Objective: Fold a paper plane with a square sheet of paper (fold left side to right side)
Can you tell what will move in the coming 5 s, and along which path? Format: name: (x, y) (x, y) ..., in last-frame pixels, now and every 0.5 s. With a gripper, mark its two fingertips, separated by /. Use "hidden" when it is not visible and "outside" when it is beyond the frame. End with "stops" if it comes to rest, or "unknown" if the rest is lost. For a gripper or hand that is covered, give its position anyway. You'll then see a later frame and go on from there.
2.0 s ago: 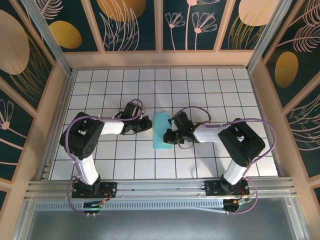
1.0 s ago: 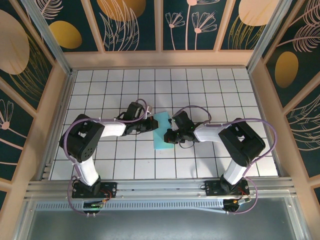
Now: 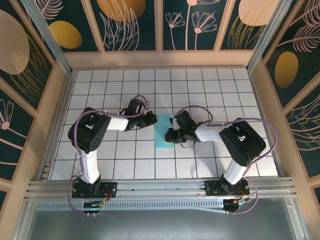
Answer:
robot's left gripper: (156, 120)/(156, 120) (156, 114)/(156, 114) (150, 112)/(150, 112) (158, 129)/(158, 129) (158, 133)/(158, 133) stops
robot's right gripper: (167, 140)/(167, 140) (167, 140)/(167, 140) (168, 140)/(168, 140) (167, 140)/(168, 140) (167, 139)/(167, 139) (168, 133)/(172, 134) (174, 143)/(180, 145) (171, 144)/(176, 147) (170, 143)/(175, 146) (169, 139)/(174, 141) (170, 132)/(173, 134)

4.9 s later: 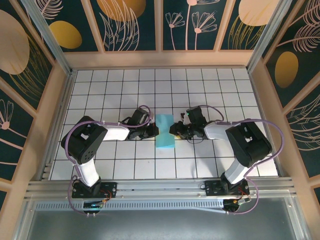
robot's left gripper: (158, 133)/(158, 133) (158, 133)/(158, 133) (155, 128)/(157, 128) (161, 140)/(166, 142) (169, 143)/(176, 149) (167, 141)/(174, 147) (170, 143)/(171, 145) (172, 143)/(172, 143) (170, 142)/(170, 142) (169, 140)/(169, 140) (167, 140)/(167, 140)
robot's right gripper: (169, 133)/(173, 135) (170, 131)/(172, 132) (171, 132)/(171, 132) (171, 132)/(171, 133) (171, 133)/(171, 133) (171, 133)/(171, 133) (171, 133)/(171, 133) (171, 129)/(173, 131) (185, 113)/(191, 117) (187, 128)/(192, 131) (176, 143)/(176, 143)

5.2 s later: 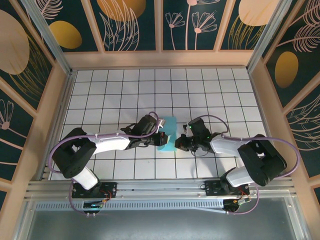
robot's left gripper: (167, 140)/(167, 140) (167, 139)/(167, 139) (162, 139)/(162, 139) (162, 138)/(162, 138) (161, 139)/(161, 139) stops

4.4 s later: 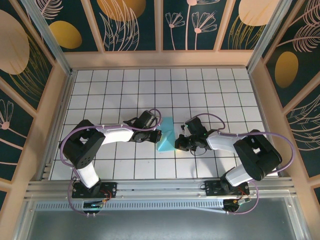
robot's left gripper: (159, 137)/(159, 137) (160, 137)/(160, 137) (159, 137)/(159, 137) (159, 137)/(159, 137) (159, 137)/(159, 137) (159, 137)/(159, 137) (159, 137)/(159, 137) (158, 136)/(160, 136) (158, 132)/(159, 133) (163, 141)/(163, 141) (163, 144)/(163, 144)
robot's right gripper: (175, 147)/(176, 147) (175, 147)/(175, 147) (175, 147)/(175, 147) (175, 146)/(176, 146) (170, 136)/(170, 136) (165, 135)/(165, 135) (167, 137)/(167, 137) stops

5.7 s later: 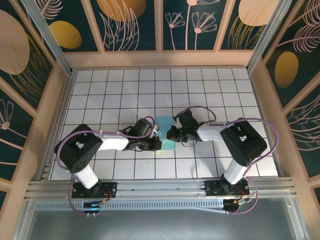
robot's right gripper: (168, 138)/(168, 138) (167, 138)/(167, 138) (164, 136)/(164, 136) (163, 139)/(163, 139) (165, 138)/(165, 138) (170, 134)/(170, 134) (177, 129)/(177, 129) (166, 135)/(166, 135) stops

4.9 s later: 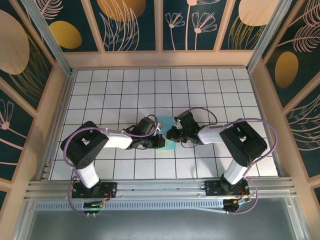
robot's left gripper: (165, 144)/(165, 144) (164, 146)/(164, 146) (159, 151)/(159, 151) (160, 143)/(160, 143) (161, 145)/(161, 145) (161, 145)/(161, 145) (166, 139)/(166, 139) (169, 139)/(169, 139) (168, 141)/(168, 141) (166, 144)/(166, 144) (159, 148)/(159, 148)

